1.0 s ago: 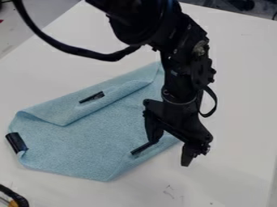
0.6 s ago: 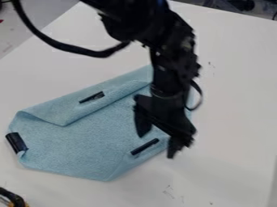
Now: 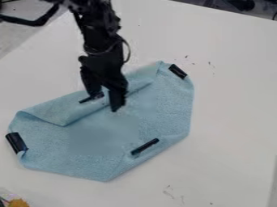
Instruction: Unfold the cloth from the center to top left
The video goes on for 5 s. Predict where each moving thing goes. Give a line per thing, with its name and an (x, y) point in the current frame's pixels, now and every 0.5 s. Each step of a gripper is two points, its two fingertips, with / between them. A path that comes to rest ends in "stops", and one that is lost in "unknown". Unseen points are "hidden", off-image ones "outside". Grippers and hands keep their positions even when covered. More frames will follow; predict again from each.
light blue cloth: (106, 124) (106, 124) (106, 124) (107, 120) (103, 107) (97, 97) stops
black robot gripper: (93, 97)/(114, 111) (83, 92)/(103, 106) (88, 102)/(97, 106) (91, 95)/(97, 97) (87, 79)/(92, 81) (81, 74)/(87, 78) (79, 79)/(89, 84) (77, 73)/(92, 85) (77, 73)/(89, 86) (73, 75)/(86, 87) (73, 80)/(81, 86)

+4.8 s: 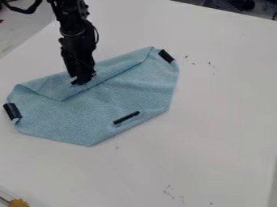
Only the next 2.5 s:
light blue cloth: (95, 97) (95, 97) (95, 97) (98, 89) (97, 88) (96, 87)
black robot gripper: (72, 77)/(81, 84) (75, 84)/(80, 88) (76, 82)/(80, 84) (71, 54)/(76, 55) (68, 49)/(72, 51) (67, 48)/(72, 50)

